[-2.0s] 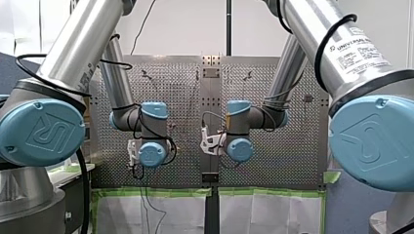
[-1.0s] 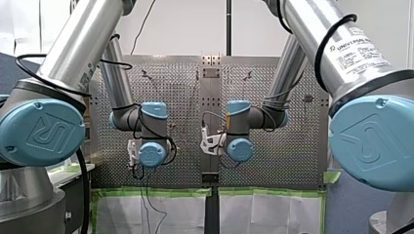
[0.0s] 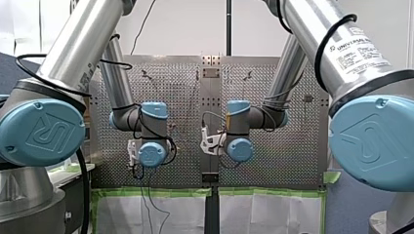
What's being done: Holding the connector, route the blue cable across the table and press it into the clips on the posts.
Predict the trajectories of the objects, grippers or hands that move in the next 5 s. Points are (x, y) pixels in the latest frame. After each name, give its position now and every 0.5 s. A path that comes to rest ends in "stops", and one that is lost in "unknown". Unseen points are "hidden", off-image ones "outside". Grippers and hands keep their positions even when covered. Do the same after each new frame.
blue cable with connector: (159, 191) (160, 191) (160, 191) (160, 191) (160, 190) (160, 190) (160, 189) (160, 188) (160, 186) (160, 184) (159, 178)
robot's left gripper: (169, 141) (169, 141) (169, 141) (169, 141) (169, 141) (169, 142) (169, 142) (158, 149) (154, 154) (164, 143) (160, 132)
robot's right gripper: (221, 139) (221, 139) (221, 139) (221, 139) (221, 139) (218, 149) (220, 168) (222, 166) (224, 171) (216, 147) (207, 121)

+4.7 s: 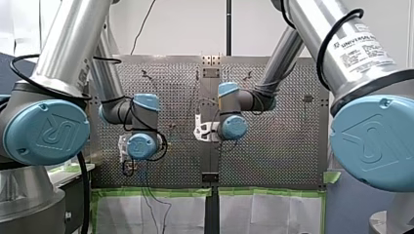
blue cable with connector: (160, 184) (159, 175) (158, 165) (154, 160) (151, 158) (148, 153) (146, 149) (145, 146) (143, 144) (142, 143) (140, 143)
robot's left gripper: (161, 140) (160, 125) (156, 106) (152, 88) (150, 82) (143, 79) (139, 72) (137, 74) (133, 74) (131, 75) (129, 78)
robot's right gripper: (212, 136) (206, 112) (200, 92) (194, 92) (188, 90) (183, 83) (179, 80) (176, 76) (174, 72) (175, 74) (178, 73)

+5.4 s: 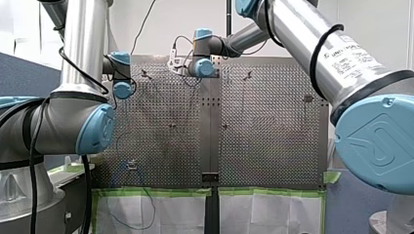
blue cable with connector: (138, 144) (139, 144) (141, 143) (143, 142) stops
robot's left gripper: (125, 78) (126, 83) (130, 85) (132, 84) (134, 81) (141, 74) (150, 69) (153, 73) (157, 77) (157, 77) (157, 81)
robot's right gripper: (179, 70) (179, 73) (180, 79) (180, 81) (181, 82) (182, 82) (182, 83) (183, 83) (185, 83) (185, 84) (186, 87)

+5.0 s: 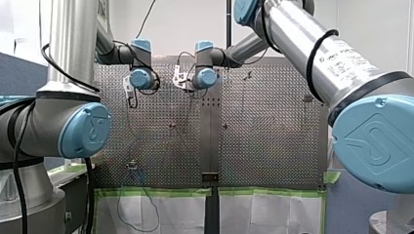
blue cable with connector: (146, 142) (150, 142) (153, 141) (156, 140) (158, 139) (159, 139) stops
robot's left gripper: (157, 82) (155, 92) (157, 115) (160, 122) (161, 127) (161, 126) (159, 132) (160, 128) stops
robot's right gripper: (186, 88) (189, 101) (191, 116) (193, 122) (195, 123) (196, 122) (196, 122) (195, 121) (197, 124) (200, 129) (203, 129)

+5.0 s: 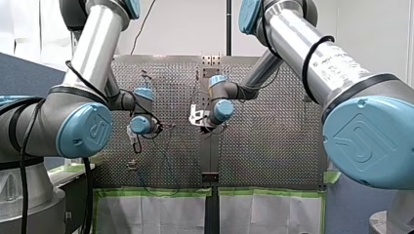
robot's left gripper: (160, 126) (158, 124) (157, 125) (158, 128) (161, 126) (171, 122) (186, 123) (185, 123) (185, 126) (187, 126) (185, 118)
robot's right gripper: (203, 129) (208, 127) (208, 127) (207, 127) (205, 128) (206, 124) (207, 124) (207, 122) stops

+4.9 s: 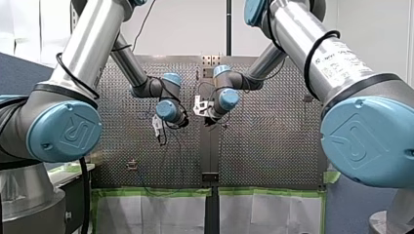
blue cable with connector: (165, 133) (166, 129) (167, 126) (168, 123) stops
robot's left gripper: (186, 120) (184, 109) (179, 92) (179, 76) (183, 79) (184, 75) (186, 79) (186, 76) (184, 79) (182, 77) (187, 74)
robot's right gripper: (207, 122) (209, 107) (209, 85) (211, 76) (215, 75) (218, 73) (223, 71) (229, 73) stops

